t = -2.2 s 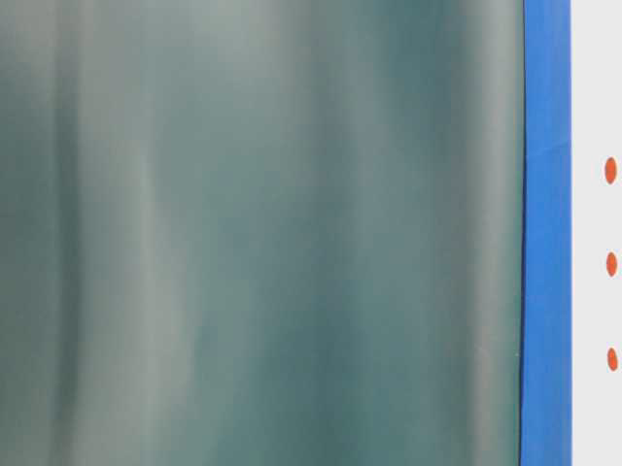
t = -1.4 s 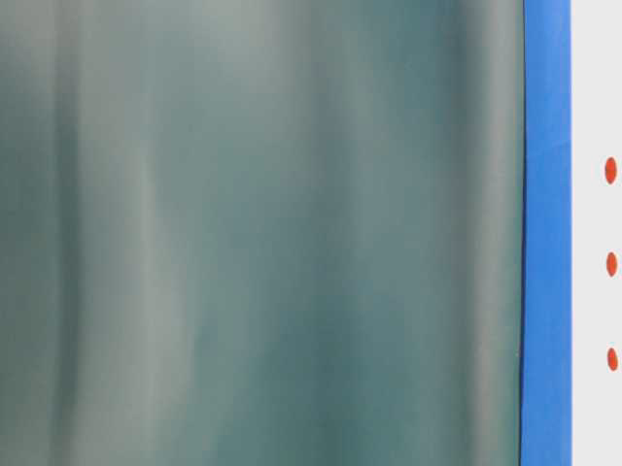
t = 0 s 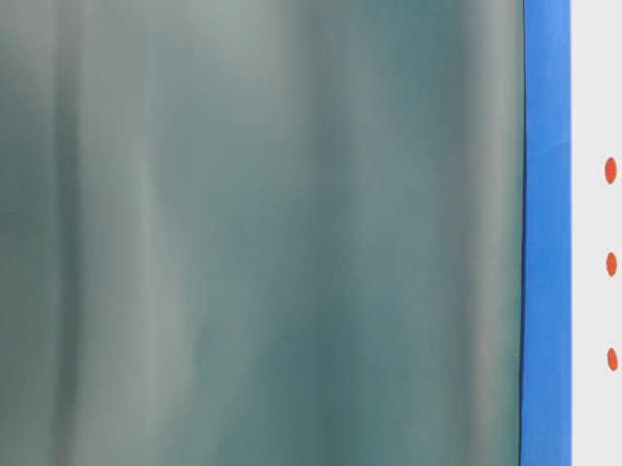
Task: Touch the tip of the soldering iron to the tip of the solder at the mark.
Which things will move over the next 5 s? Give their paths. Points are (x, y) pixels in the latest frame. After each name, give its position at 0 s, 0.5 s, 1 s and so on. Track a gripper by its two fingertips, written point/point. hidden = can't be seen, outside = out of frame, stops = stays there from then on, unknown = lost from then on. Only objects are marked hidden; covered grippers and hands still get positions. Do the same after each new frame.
red-handled soldering iron: hidden hidden hidden hidden hidden (576, 14) (526, 42) (501, 57) (505, 62) (509, 70) (517, 81)
yellow solder wire: hidden hidden hidden hidden hidden hidden hidden (554, 407) (584, 424) (602, 423) (612, 419)
left gripper: outside outside outside outside outside outside outside (542, 422)/(548, 435) (565, 450)/(570, 462) (579, 455)/(584, 464) (590, 454)/(595, 464)
right gripper: outside outside outside outside outside outside outside (514, 15)/(521, 3) (518, 20)/(526, 8) (522, 29)/(530, 16) (529, 40)/(537, 28)

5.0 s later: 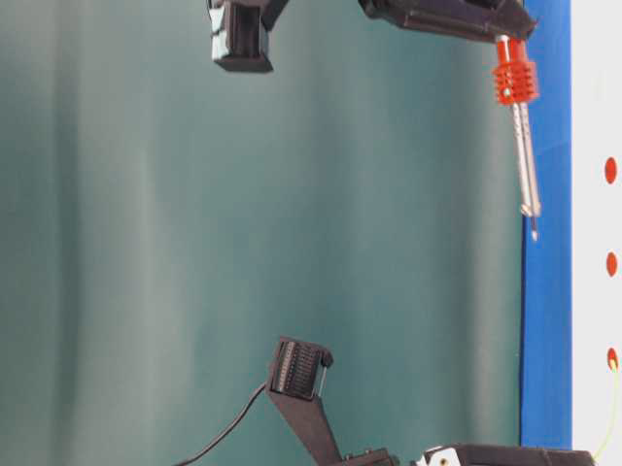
red-handled soldering iron: (515, 76) (543, 157) (552, 197) (561, 200) (564, 199) (565, 199) (565, 199) (566, 198) (566, 198) (562, 196) (546, 184)
yellow solder wire: (612, 419) (612, 419) (612, 419) (613, 419) (615, 420) (617, 422) (615, 420) (614, 418) (614, 418) (607, 420) (571, 426)
right gripper: (528, 35)/(535, 22) (551, 120)/(559, 107) (561, 162)/(568, 149) (570, 165)/(576, 151) (573, 164)/(581, 149) (574, 163)/(582, 149) (575, 163)/(583, 148) (575, 162)/(583, 148) (575, 162)/(583, 148) (572, 160)/(580, 145) (556, 147)/(563, 134)

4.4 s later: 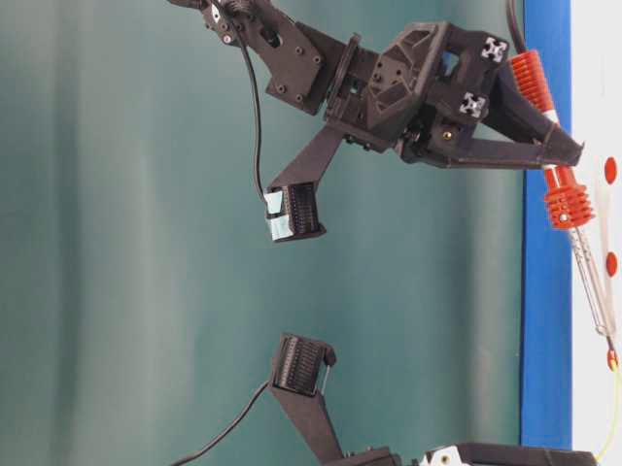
red-handled soldering iron: (566, 198) (550, 186) (533, 174) (518, 156) (505, 117) (502, 92) (512, 87) (534, 92) (563, 101) stops
yellow solder wire: (614, 418) (578, 425) (542, 432) (515, 434) (516, 422) (533, 399) (564, 371) (571, 374) stops
left gripper: (592, 454)/(597, 464) outside outside outside outside (524, 414)/(529, 425) (582, 342)/(587, 355) (590, 343)/(596, 357) (592, 345)/(598, 359) stops
right gripper: (575, 162)/(583, 148) (559, 150)/(566, 136) (542, 138)/(550, 125) (527, 119)/(534, 106) (515, 79)/(521, 66) (512, 53)/(519, 39) (522, 47)/(529, 33) (544, 53)/(551, 39) (571, 64)/(578, 49) stops

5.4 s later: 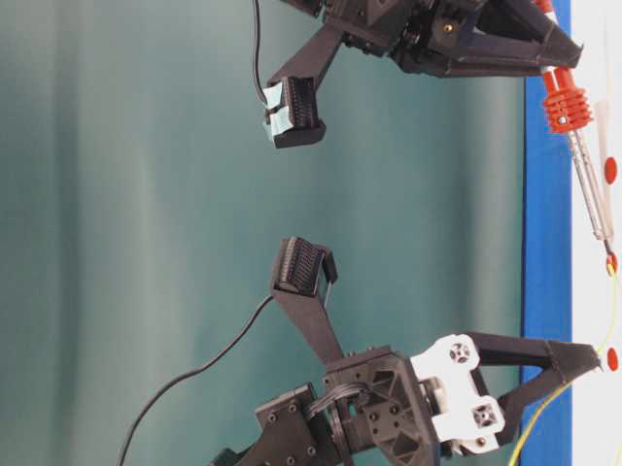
red-handled soldering iron: (565, 102) (565, 102) (565, 102) (558, 94) (528, 57) (498, 19) (502, 6) (511, 2) (517, 3) (533, 2) (561, 7)
yellow solder wire: (574, 380) (574, 380) (562, 381) (518, 389) (507, 395) (496, 401) (486, 384) (499, 354) (543, 312) (556, 308) (559, 310)
left gripper: (594, 349)/(600, 363) (594, 349)/(600, 363) (575, 358)/(581, 373) (510, 396)/(515, 409) (493, 415)/(499, 429) (477, 435)/(484, 449) (475, 398)/(481, 411) (509, 336)/(515, 348) (589, 256)/(595, 269) (609, 247)/(615, 259) (611, 249)/(617, 261)

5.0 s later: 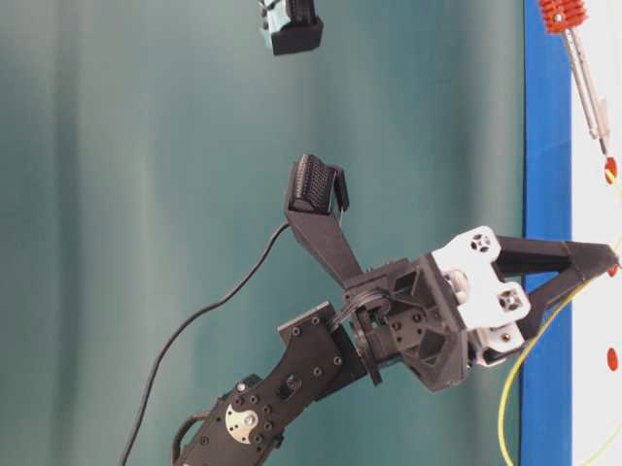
red-handled soldering iron: (561, 7) (568, 13) (568, 13) (568, 13) (568, 13) (568, 13) (567, 14) (566, 15) (503, 9) (439, 3) (537, 5)
yellow solder wire: (559, 310) (559, 310) (560, 312) (560, 312) (560, 312) (548, 320) (515, 342) (483, 364) (490, 372) (499, 378) hidden
left gripper: (611, 249)/(617, 261) (611, 249)/(617, 261) (613, 251)/(619, 264) (613, 251)/(619, 264) (613, 251)/(619, 264) (593, 268)/(599, 281) (537, 313)/(544, 327) (482, 359)/(489, 372) (484, 377)/(492, 392) (487, 395)/(497, 411) outside

